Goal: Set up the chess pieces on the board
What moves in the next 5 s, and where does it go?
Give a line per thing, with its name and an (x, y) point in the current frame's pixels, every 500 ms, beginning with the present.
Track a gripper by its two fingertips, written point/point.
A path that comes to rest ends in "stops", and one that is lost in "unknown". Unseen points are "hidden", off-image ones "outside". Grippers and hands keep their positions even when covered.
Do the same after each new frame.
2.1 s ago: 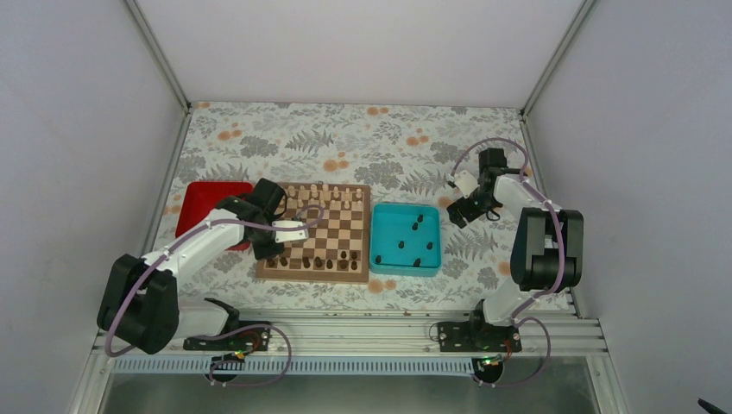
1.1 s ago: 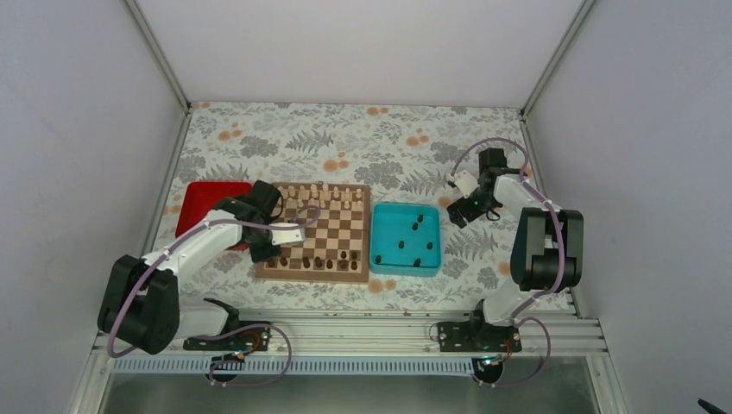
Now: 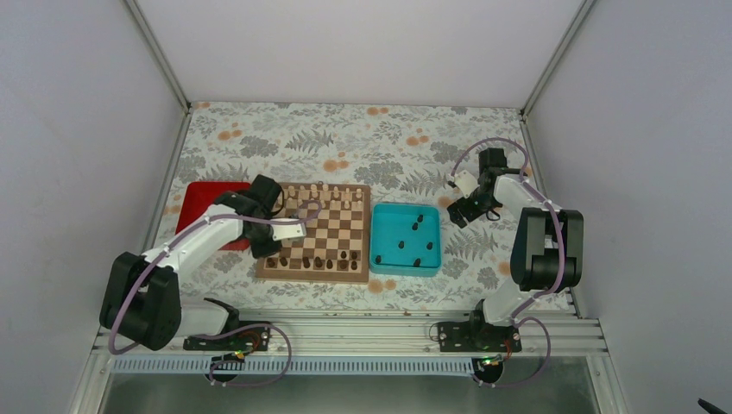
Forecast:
robot's left gripper: (274, 243)/(276, 249) (306, 192)/(308, 201) (400, 207)/(398, 217) (408, 238)/(405, 247) (405, 239)/(402, 247) (404, 240)/(402, 248) (404, 244)/(403, 247) (397, 240)/(395, 242) (336, 213)/(336, 215) (295, 240)/(295, 243) (288, 244)/(288, 247)

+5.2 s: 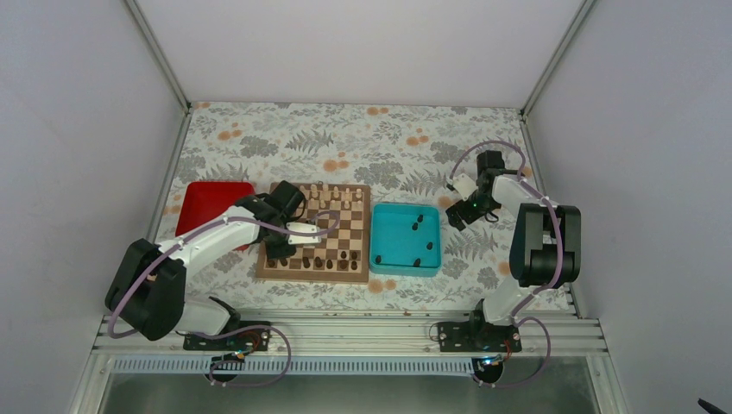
robot's left gripper: (288, 245)/(288, 247) (287, 246)/(287, 249) (286, 248)/(286, 250) (286, 248)/(286, 252) (287, 243)/(288, 248) (321, 199)/(321, 208) (407, 210)/(405, 218) (420, 222)/(418, 230) (419, 222)/(417, 231) (418, 225)/(416, 234) (418, 228)/(418, 230)

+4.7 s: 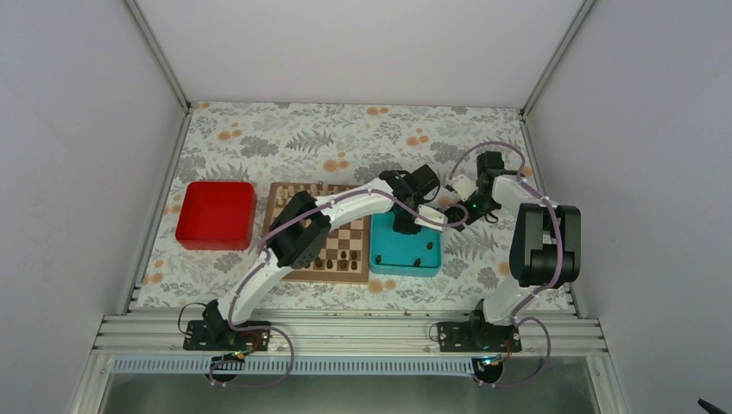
robot's left gripper: (418, 225)/(417, 232) (416, 229)/(415, 231) (380, 221)/(379, 223) (311, 224)/(311, 227) (298, 246)/(299, 248) (300, 248)/(301, 251) (300, 250)/(300, 252) (298, 248)/(299, 255) (320, 199)/(321, 207) (402, 212)/(400, 220) (423, 247)/(420, 255)

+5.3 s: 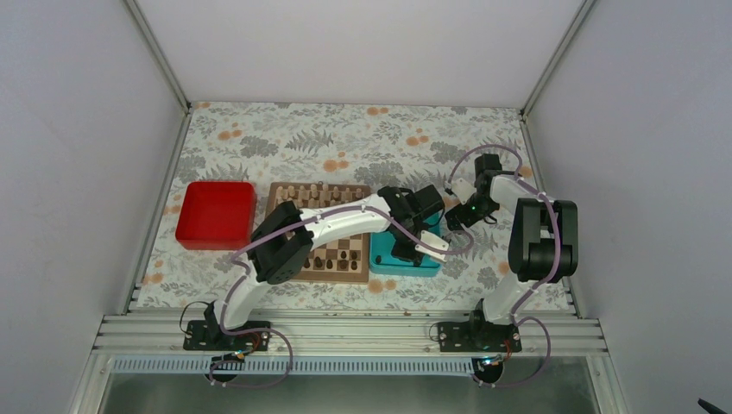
robot's left gripper: (423, 256)/(420, 264) (421, 259)/(418, 267) (419, 263)/(418, 267) (420, 254)/(419, 257) (373, 225)/(372, 229) (310, 242)/(310, 245) (292, 257)/(292, 260) stops

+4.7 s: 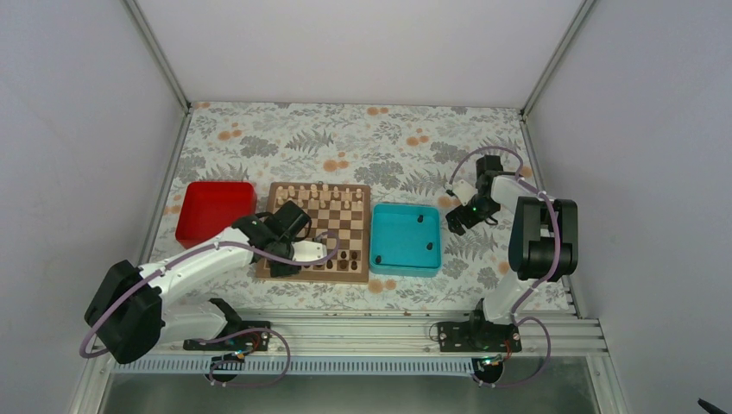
robot's left gripper: (296, 260)/(297, 264) (294, 257)/(295, 263) (297, 232)/(297, 239) (349, 178)/(350, 195) (414, 203)/(412, 218) (433, 222)/(430, 234) (432, 238)/(429, 250) (435, 242)/(431, 254) (433, 252)/(432, 256) (426, 243)/(425, 246) (367, 215)/(367, 219)

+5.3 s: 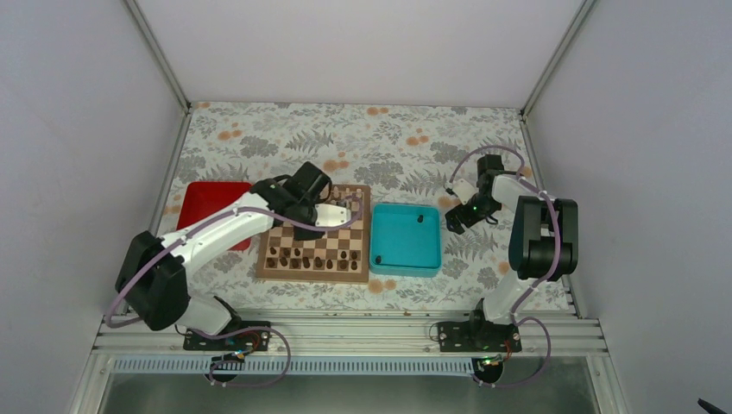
robot's left gripper: (323, 224)/(323, 227) (311, 239)/(311, 242) (312, 246)/(312, 249) stops

